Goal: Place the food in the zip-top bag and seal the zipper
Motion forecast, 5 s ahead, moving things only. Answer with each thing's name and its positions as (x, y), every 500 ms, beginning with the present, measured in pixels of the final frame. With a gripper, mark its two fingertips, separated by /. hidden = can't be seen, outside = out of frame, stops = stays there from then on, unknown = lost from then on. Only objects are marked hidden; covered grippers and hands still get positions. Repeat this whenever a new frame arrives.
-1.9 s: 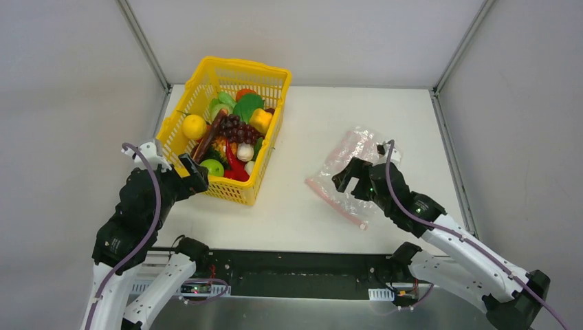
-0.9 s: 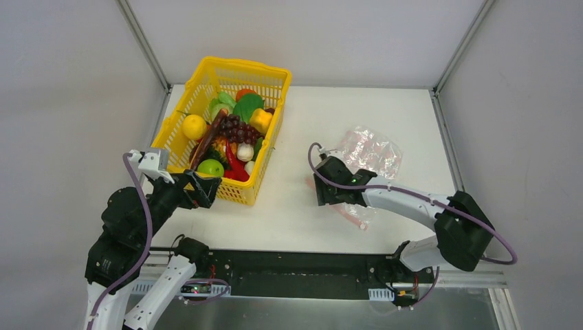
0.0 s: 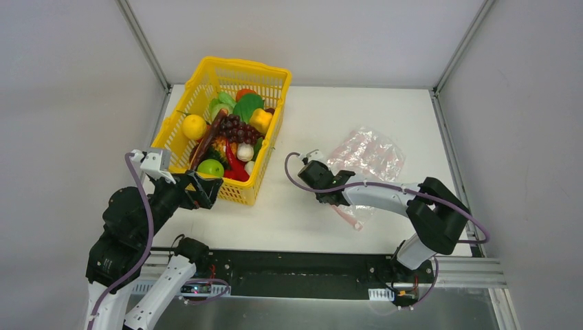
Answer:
clear zip-top bag with pink zipper: (359, 176) (357, 177) (353, 175) (353, 175) (354, 175) (353, 173) (351, 170) (346, 164) stops
robot's left gripper: (194, 172)/(222, 177) (203, 175)/(229, 182) (247, 174)/(266, 187) (294, 174)/(314, 184) (312, 177)/(327, 182) (320, 180)/(330, 184) (318, 179)/(318, 179) (324, 175)/(324, 175) stops
robot's right gripper: (327, 191)/(328, 191) (322, 188)/(322, 188) (325, 178)/(325, 178) (329, 170)/(329, 170) (331, 171)/(331, 171) (334, 167)/(334, 167) (340, 169)/(341, 169) (329, 171)/(337, 174) (322, 175)/(331, 177) (324, 160)/(334, 162) (329, 164)/(331, 165)

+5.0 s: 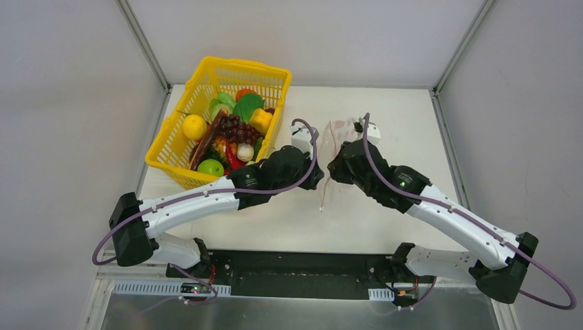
clear zip-top bag with pink zipper: (344, 162) (345, 162) (347, 167) (349, 175) (344, 178) (351, 174) (352, 174) (352, 175) stops
robot's left gripper: (324, 173)/(324, 173) (309, 170)/(309, 170) (307, 166)/(308, 166) (317, 168)/(322, 170) (304, 161)/(304, 161) (299, 158)/(319, 164) (270, 137)/(297, 146) (219, 124)/(249, 126) (204, 111)/(228, 115) (208, 114)/(223, 116) (212, 115)/(221, 116)
robot's right gripper: (330, 165)/(332, 165) (345, 170)/(345, 170) (345, 174)/(346, 174) (338, 176)/(338, 176) (345, 177)/(345, 177) (338, 168)/(338, 168) (334, 165)/(334, 165) (335, 168)/(335, 168) (333, 172)/(333, 172) stops

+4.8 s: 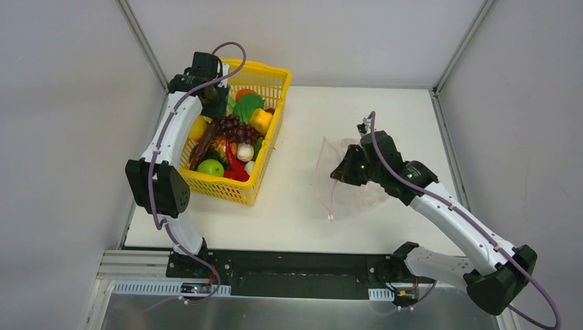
clear zip-top bag with pink zipper: (352, 180) (352, 180) (352, 179) (351, 178) (348, 177) (347, 176) (343, 179) (335, 174) (334, 176) (334, 180) (332, 181)
dark red meat slab with orange rind: (207, 139) (207, 139) (214, 135) (227, 129) (258, 136) (281, 139) (298, 143) (309, 159) (326, 181) (329, 190) (328, 192)
yellow lemon: (194, 127) (194, 127) (191, 143) (189, 156) stops
robot's left gripper: (213, 115)/(221, 116) (218, 117)/(218, 117) (210, 103)/(210, 103) (215, 104)/(216, 105) (235, 115)/(236, 116) (262, 124)/(262, 124) (273, 124)/(273, 124) (291, 138)/(292, 138) (286, 143)/(305, 147) (274, 150)/(299, 158) (297, 164)/(310, 170)
robot's right gripper: (332, 174)/(333, 174) (333, 174)/(333, 174) (334, 174)/(334, 174) (334, 172)/(334, 172) (330, 170)/(330, 170) (330, 164)/(330, 164) (327, 163)/(327, 163) (327, 154)/(327, 154) (329, 154)/(329, 154) (326, 161)/(326, 161) (322, 168)/(322, 168)

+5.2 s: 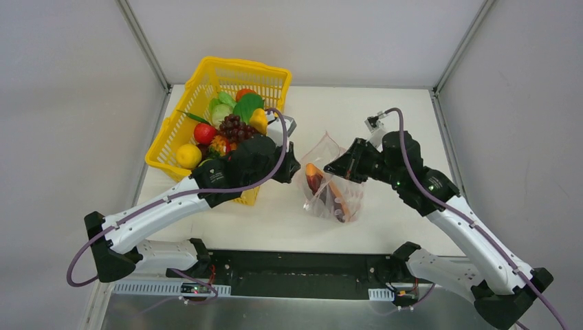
clear zip-top bag with pink zipper: (332, 181) (333, 182) (337, 184) (339, 188) stops
dark red meat slab with orange rind: (328, 192) (329, 191) (332, 192) (338, 198) (339, 201) stops
pale green cabbage: (221, 115) (221, 115) (221, 115) hidden (221, 115) (221, 115) (221, 115) (221, 115) (218, 115) (212, 115) (205, 122)
bunch of purple grapes: (239, 130) (239, 130) (239, 130) hidden (239, 130) (239, 130) (239, 130) (239, 130) (239, 131) (238, 143) (235, 155)
robot's left gripper: (299, 164)/(300, 164) (298, 159)/(298, 159) (279, 140)/(303, 149) (232, 121)/(262, 125) (194, 143)/(224, 143) (197, 140)/(225, 138) (211, 115)/(237, 111) (208, 103)/(231, 97) (222, 114)/(226, 113) (211, 105)/(215, 104) (198, 116)/(205, 114)
robot's right gripper: (326, 167)/(326, 167) (353, 173)/(353, 173) (343, 172)/(343, 172) (337, 169)/(337, 169) (335, 172)/(335, 172) (334, 171)/(334, 171) stops

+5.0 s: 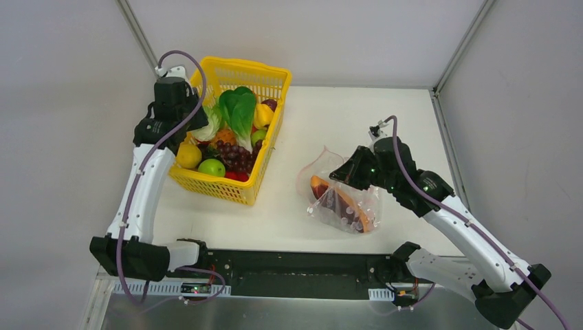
dark red meat slab with orange rind: (341, 204) (340, 205) (337, 205) (334, 204) (334, 203) (334, 204) (335, 205) (340, 208) (334, 208) (327, 209) (325, 208)
pale green cabbage: (205, 123) (215, 153) (237, 153) (289, 164) (306, 172) (310, 173) (310, 171) (312, 174) (313, 176) (315, 179) (338, 196)
robot's left gripper: (197, 116)/(204, 115) (207, 155)/(215, 154) (226, 144)/(232, 143) (285, 155)/(291, 157) (301, 164)/(307, 166) (302, 165)/(309, 168) (306, 163)/(313, 166) (305, 163)/(311, 166) (300, 164)/(307, 166) (308, 168)/(317, 173) (300, 164)/(317, 173)

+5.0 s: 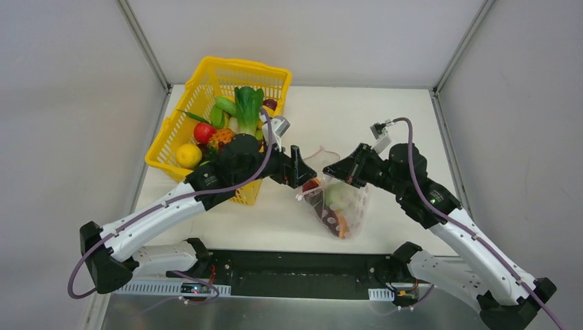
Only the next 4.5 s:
clear zip-top bag with pink zipper: (332, 193) (334, 191) (330, 187) (323, 181) (319, 178) (317, 176) (317, 176) (318, 176) (321, 166) (339, 159)
dark red meat slab with orange rind: (325, 208) (328, 202) (324, 199) (318, 194) (315, 191) (313, 188) (313, 188) (314, 188) (315, 178) (335, 168)
pale green cabbage: (340, 197) (350, 203) (345, 200) (336, 194) (331, 190) (327, 185) (326, 184) (327, 185) (325, 181) (347, 172)
robot's left gripper: (299, 163)/(316, 172) (287, 164)/(306, 172) (301, 171)/(303, 172) (299, 166)/(299, 166) (298, 165)/(298, 165) (298, 164)/(298, 164) (299, 165)/(299, 165) (300, 165)/(300, 165) (305, 154)/(305, 154) (317, 145)/(317, 145)
robot's right gripper: (324, 168)/(324, 169) (329, 167)/(329, 167) (328, 169)/(328, 169) (328, 160)/(328, 160) (323, 161)/(328, 162) (325, 153)/(333, 155) (319, 147)/(327, 149) (324, 146)/(324, 147) (352, 130)/(352, 130) (374, 125)/(374, 125)

